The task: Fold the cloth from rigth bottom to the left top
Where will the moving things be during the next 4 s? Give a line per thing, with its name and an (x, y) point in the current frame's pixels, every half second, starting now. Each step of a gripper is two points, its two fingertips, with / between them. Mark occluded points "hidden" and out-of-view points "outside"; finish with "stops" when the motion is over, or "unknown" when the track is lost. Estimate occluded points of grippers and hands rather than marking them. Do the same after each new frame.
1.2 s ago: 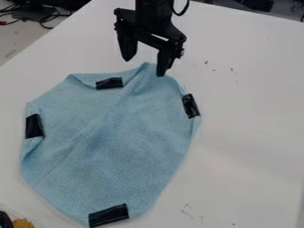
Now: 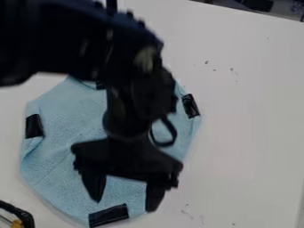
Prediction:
light blue cloth: (109, 141) (109, 141) (109, 141) (110, 140) (113, 141) (116, 139) (118, 123) (117, 118) (117, 115)
black robot gripper: (97, 202)/(150, 211) (92, 217)/(139, 223) (91, 208)/(132, 217) (96, 208)/(125, 213) (108, 202)/(123, 204) (125, 174)/(131, 175) (111, 99)/(117, 100) (113, 93)/(118, 94) (108, 84)/(120, 87)

